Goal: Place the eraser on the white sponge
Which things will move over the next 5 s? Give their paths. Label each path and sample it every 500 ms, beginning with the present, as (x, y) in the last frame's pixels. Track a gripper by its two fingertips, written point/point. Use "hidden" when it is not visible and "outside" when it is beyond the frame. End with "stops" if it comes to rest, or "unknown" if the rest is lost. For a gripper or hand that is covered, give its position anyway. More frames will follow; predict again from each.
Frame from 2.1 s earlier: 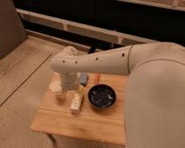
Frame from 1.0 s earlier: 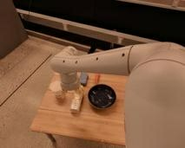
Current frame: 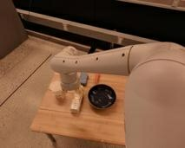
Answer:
robot's right gripper: (64, 98)/(82, 96) (64, 90)/(81, 89) (66, 70)/(83, 70) (66, 68)/(84, 67) (74, 63)/(91, 64) (72, 64)/(87, 63) (70, 66)/(84, 64) (62, 68)/(75, 65) (63, 71)/(75, 69) (69, 72)/(82, 70) (65, 72)/(77, 70)

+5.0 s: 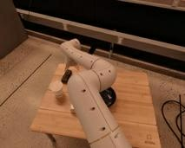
black eraser: (66, 76) (66, 76) (66, 77) (68, 71) (72, 66) (77, 62) (83, 66) (86, 71) (84, 74) (83, 76) (83, 77)
robot's right gripper: (65, 72)/(77, 70) (61, 78)/(73, 75) (64, 79)/(69, 78) (69, 71)/(69, 71) (75, 61)/(76, 60) (78, 61)/(79, 61) (88, 68)/(89, 68) (87, 71)/(88, 71) (85, 74)/(86, 74) (85, 76)/(86, 76) (84, 76)/(85, 76)

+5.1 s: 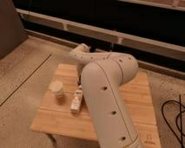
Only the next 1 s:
robot's right gripper: (84, 76)/(85, 76) (81, 76)/(83, 76) (77, 77)/(89, 76)

